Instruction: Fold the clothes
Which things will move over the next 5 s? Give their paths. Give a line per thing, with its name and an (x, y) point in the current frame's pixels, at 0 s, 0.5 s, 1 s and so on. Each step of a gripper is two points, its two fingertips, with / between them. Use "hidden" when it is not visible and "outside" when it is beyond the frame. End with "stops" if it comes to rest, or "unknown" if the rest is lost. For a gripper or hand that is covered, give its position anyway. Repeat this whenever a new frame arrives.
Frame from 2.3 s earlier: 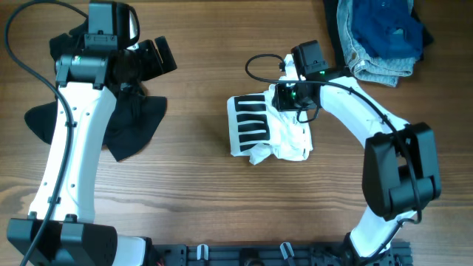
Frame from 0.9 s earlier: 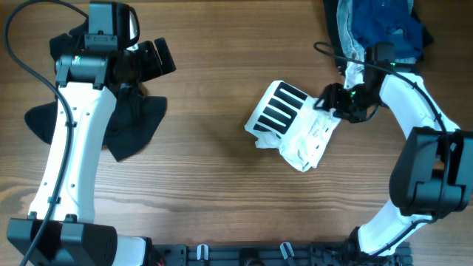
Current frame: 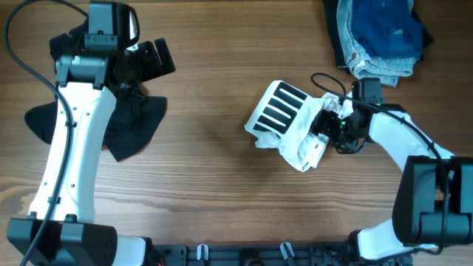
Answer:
white shirt with black print: (293, 125) (290, 123) (290, 123) (283, 120) (268, 116) (262, 111) (263, 105) (295, 67) (324, 35) (350, 6) hidden
robot's right gripper: (309, 130)/(331, 143) (303, 129)/(324, 141) (312, 124)/(335, 141) (301, 119)/(322, 133) (292, 116)/(298, 119) (287, 113)/(287, 113) (285, 102)/(286, 103) (305, 55)/(305, 55) outside outside outside

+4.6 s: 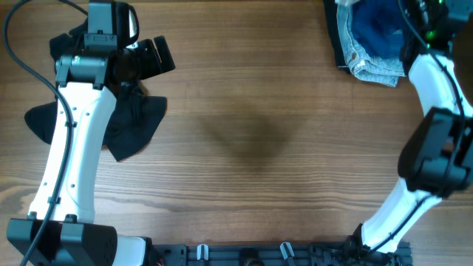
white shirt with black print: (355, 1) hidden (381, 8) (384, 21) (386, 22) (388, 25) stops
robot's left gripper: (129, 68)/(168, 56) (129, 63)/(168, 51) (135, 64)/(172, 52) (135, 63)/(173, 52) (136, 63)/(173, 52) (136, 60)/(173, 48) stops
robot's right gripper: outside outside (411, 16)/(411, 17) (384, 48)/(388, 56) (406, 22)/(419, 35) outside (365, 15)/(395, 26) outside/(420, 2) (405, 2)/(453, 9) (384, 37)/(423, 50) (349, 58)/(394, 52)

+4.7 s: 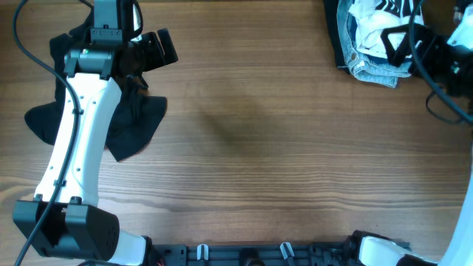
robot's left gripper: (134, 59)/(171, 47) (134, 59)/(171, 47) (134, 59)/(171, 48) (134, 59)/(171, 48) (134, 59)/(171, 48) (134, 64)/(171, 52) (130, 74)/(166, 64) (125, 133)/(158, 127) (128, 141)/(163, 139) stops
robot's right gripper: (383, 32)/(423, 43) (340, 93)/(385, 82) (320, 138)/(359, 128) (324, 140)/(363, 133) stops

